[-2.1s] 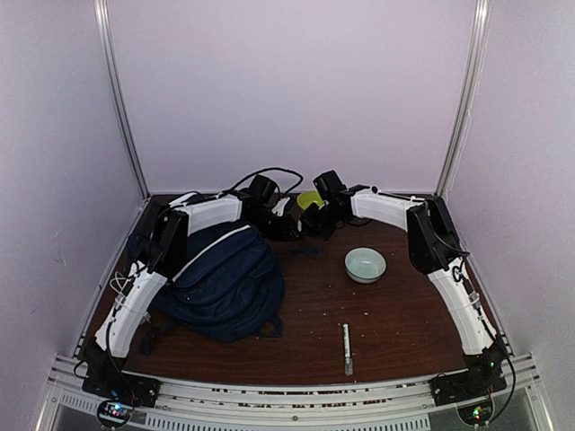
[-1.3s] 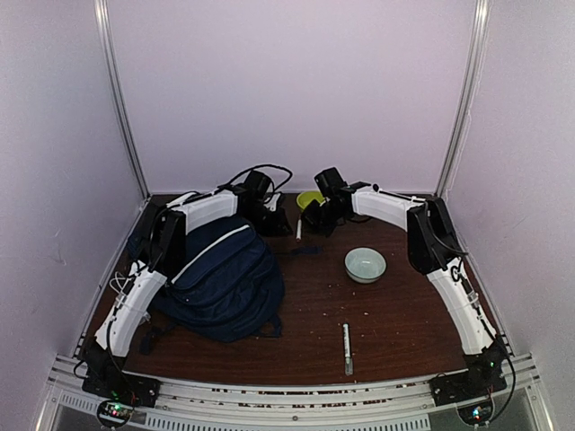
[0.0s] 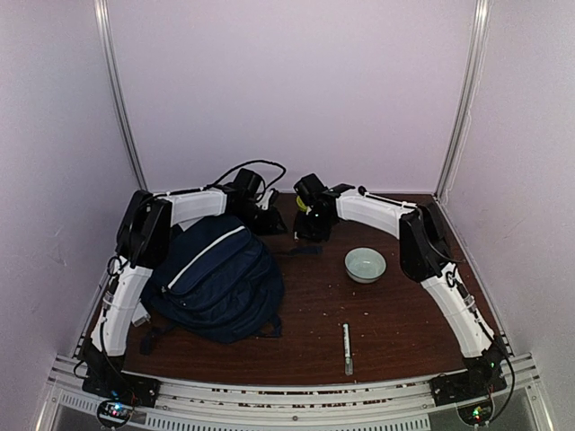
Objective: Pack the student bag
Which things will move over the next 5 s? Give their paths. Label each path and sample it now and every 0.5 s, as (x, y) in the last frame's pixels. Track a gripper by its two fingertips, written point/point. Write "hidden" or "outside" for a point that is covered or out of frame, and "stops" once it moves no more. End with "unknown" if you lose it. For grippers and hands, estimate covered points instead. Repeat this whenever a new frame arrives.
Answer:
robot's left gripper: (279, 233)/(286, 232) (279, 232)/(286, 231) (277, 232)/(286, 230) (278, 228)/(289, 228) (291, 239)/(306, 244) (289, 238)/(301, 243) (291, 239)/(300, 242) (294, 239)/(300, 241) (300, 238)/(300, 239) (294, 237)/(304, 241) (296, 240)/(305, 243)
robot's right gripper: (301, 236)/(307, 238) (296, 236)/(304, 236) (290, 226)/(303, 225) (309, 231)/(324, 228) (354, 187)/(369, 191) (362, 203)/(377, 207) (361, 197)/(377, 200) (367, 190)/(383, 194) (374, 181)/(390, 186) (377, 181)/(393, 186) (365, 181)/(380, 186)

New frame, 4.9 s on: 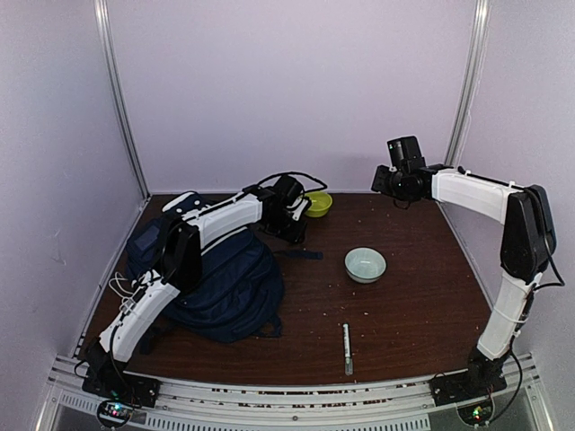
robot's left gripper: (295, 239)/(303, 242) (284, 216)/(292, 217) (252, 187)/(262, 187) (263, 180)/(273, 179) (273, 203)/(284, 202) (266, 212)/(277, 210) (262, 203)/(273, 202) (260, 209)/(272, 208) (259, 209)/(270, 209) (256, 211)/(267, 212) (255, 204)/(267, 205)
robot's right gripper: (374, 181)/(389, 187) (313, 178)/(324, 181) (296, 217)/(306, 219) (294, 229)/(304, 230) (298, 227)/(306, 234) (295, 220)/(300, 225) (292, 224)/(298, 231) (294, 222)/(299, 230) (298, 218)/(304, 222) (301, 219)/(314, 222) (326, 186)/(333, 190)

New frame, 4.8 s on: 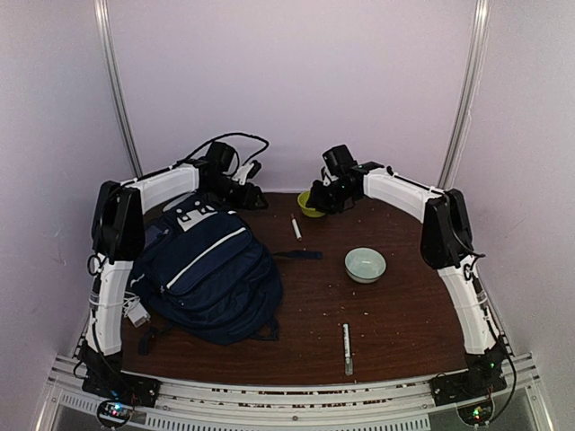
lime green bowl: (314, 204) (314, 204) (314, 204) (310, 204) (299, 205) (280, 207) stops
robot's left gripper: (256, 207)/(268, 208) (254, 207)/(266, 208) (253, 208)/(266, 209) (253, 209)/(265, 211) (252, 210)/(265, 211) (251, 214)/(264, 216) (249, 216)/(261, 217) (249, 216)/(261, 217) (248, 216)/(260, 218) (247, 214)/(260, 216) (236, 202)/(248, 205)
robot's right gripper: (309, 205)/(317, 208) (335, 183)/(340, 189) (341, 200)/(341, 200) (329, 196)/(329, 196) (315, 206)/(315, 206) (296, 217)/(296, 217) (307, 226)/(309, 228) (298, 230)/(301, 234) (296, 229)/(299, 232) (311, 218)/(314, 222) (297, 232)/(301, 237)

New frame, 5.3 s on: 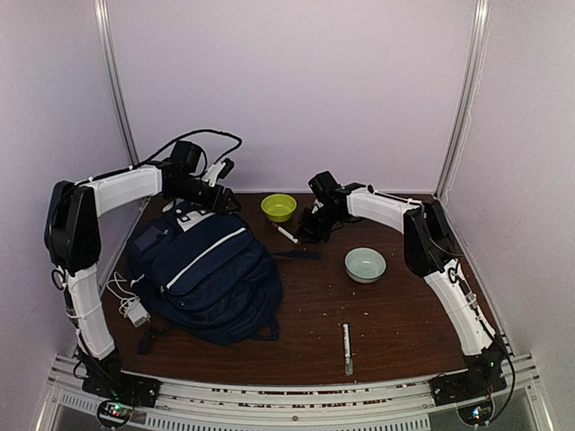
navy blue backpack: (206, 273) (206, 273) (206, 273) (206, 273) (206, 273) (206, 273) (206, 273) (205, 273) (205, 274) (202, 271) (182, 252)
robot's left gripper: (228, 207)/(241, 209) (228, 205)/(241, 208) (228, 205)/(241, 208) (246, 204)/(258, 204) (258, 211)/(271, 212) (252, 218)/(264, 221) (250, 217)/(262, 220) (249, 215)/(261, 218) (228, 194)/(249, 215) (233, 284)/(253, 315) (209, 256)/(218, 264)
robot's right gripper: (297, 237)/(301, 241) (296, 239)/(305, 240) (292, 234)/(302, 234) (297, 235)/(307, 238) (290, 238)/(296, 243) (288, 242)/(295, 245) (281, 243)/(290, 242) (282, 247)/(290, 246) (296, 196)/(304, 198) (313, 213)/(321, 215) (324, 199)/(331, 203)

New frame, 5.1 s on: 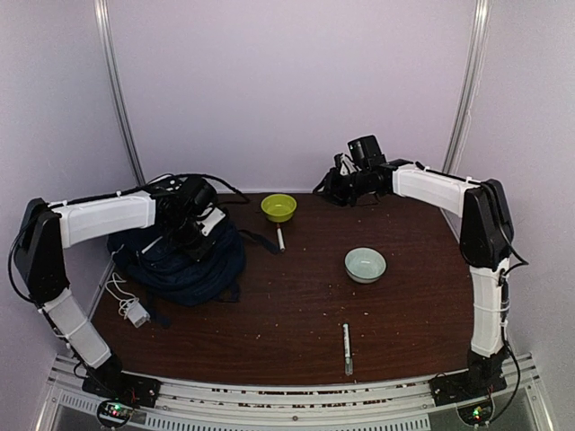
lime green bowl: (279, 207) (279, 207) (279, 207) (279, 207) (279, 207) (279, 207) (279, 207) (279, 209) (280, 221) (281, 237) (282, 248)
white marker with red cap: (280, 237) (280, 237) (280, 237) (280, 237) (280, 237) (280, 237) (280, 237) (281, 239) (281, 252) (281, 269) (280, 285)
robot's left gripper: (198, 248)/(209, 258) (231, 172)/(241, 179) (252, 196)/(252, 196) (260, 194)/(260, 194) (269, 199)/(269, 199) (266, 191)/(266, 191) (259, 195)/(259, 195) (268, 199)/(268, 199) (270, 205)/(270, 205) (276, 224)/(276, 224) (270, 216)/(270, 216)
robot's right gripper: (315, 193)/(322, 197) (316, 200)/(321, 204) (329, 204)/(334, 208) (315, 193)/(315, 193) (305, 203)/(305, 203) (299, 203)/(299, 203) (298, 200)/(298, 200) (296, 201)/(296, 201) (292, 208)/(292, 208) (284, 224)/(284, 224) (305, 224)/(305, 224)

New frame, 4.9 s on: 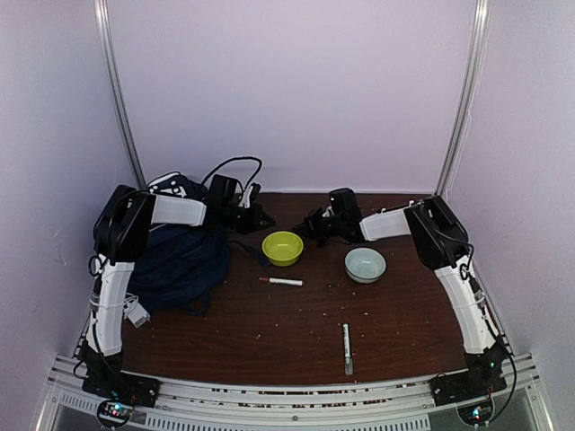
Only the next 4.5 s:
navy blue backpack: (172, 249) (171, 248) (171, 248) (171, 248) (171, 248) (171, 248) (171, 246) (171, 246) (171, 246) (193, 258)
lime green bowl: (282, 248) (282, 248) (282, 248) (282, 245) (279, 229) (278, 207) stops
white marker with red cap: (281, 281) (279, 293) (279, 293) (279, 293) (279, 293) (279, 293) (279, 293) (279, 293) (279, 293) (287, 294)
robot's left gripper: (274, 224)/(274, 224) (246, 198)/(246, 198) (225, 237)/(226, 237) (217, 237)/(218, 237) (215, 236)/(217, 237) (209, 233)/(213, 234) (177, 220)/(199, 222) (168, 233)/(198, 245) (184, 236)/(185, 237) (225, 261)/(226, 262)
robot's right gripper: (295, 228)/(295, 228) (325, 222)/(325, 222) (289, 274)/(289, 274) (280, 270)/(280, 270) (277, 244)/(277, 244) (283, 220)/(283, 220) (295, 220)/(297, 221) (305, 238)/(310, 240) (315, 255)/(320, 257) (320, 265)/(325, 267)

